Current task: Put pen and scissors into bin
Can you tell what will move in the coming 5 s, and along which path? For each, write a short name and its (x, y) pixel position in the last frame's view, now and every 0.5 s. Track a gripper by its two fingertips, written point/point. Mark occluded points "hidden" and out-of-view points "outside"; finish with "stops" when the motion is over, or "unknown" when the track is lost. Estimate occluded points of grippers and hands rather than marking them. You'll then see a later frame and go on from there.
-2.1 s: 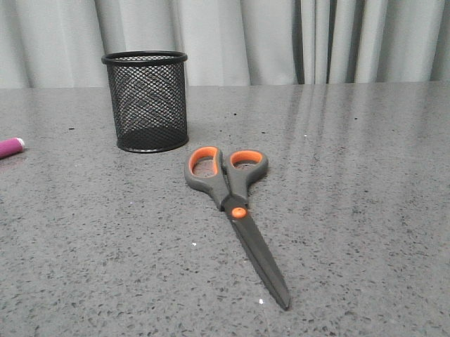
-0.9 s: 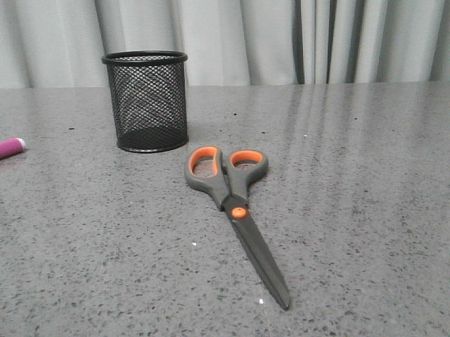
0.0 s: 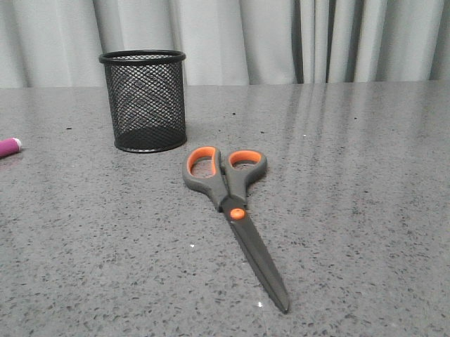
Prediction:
pink pen: (11, 147) (11, 147) (11, 147) (11, 147) hidden hidden hidden hidden (152, 83) (151, 87) (151, 87)
robot's left gripper: outside outside outside outside outside (50, 90)/(57, 90) outside (188, 34)/(194, 31) outside outside outside
robot's right gripper: outside outside outside outside outside outside outside outside outside outside (287, 56)/(329, 48)

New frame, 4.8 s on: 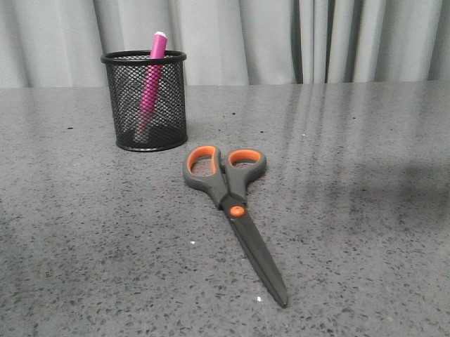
grey and orange scissors: (237, 207) (237, 207) (237, 207) (252, 194) (262, 179) hidden (159, 7) (137, 6) (141, 33) (143, 50) (139, 55)
robot's right gripper: outside (222, 116)/(266, 107) (198, 191)/(262, 174) (216, 206)/(251, 194) (233, 175)/(257, 168) outside outside outside outside/(135, 2) (126, 33)/(144, 34) (122, 34)/(153, 35)

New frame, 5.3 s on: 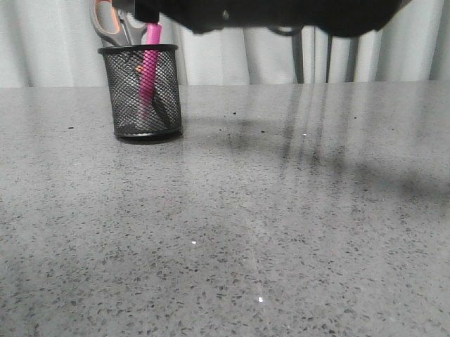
pink pen: (148, 77) (163, 81) stops

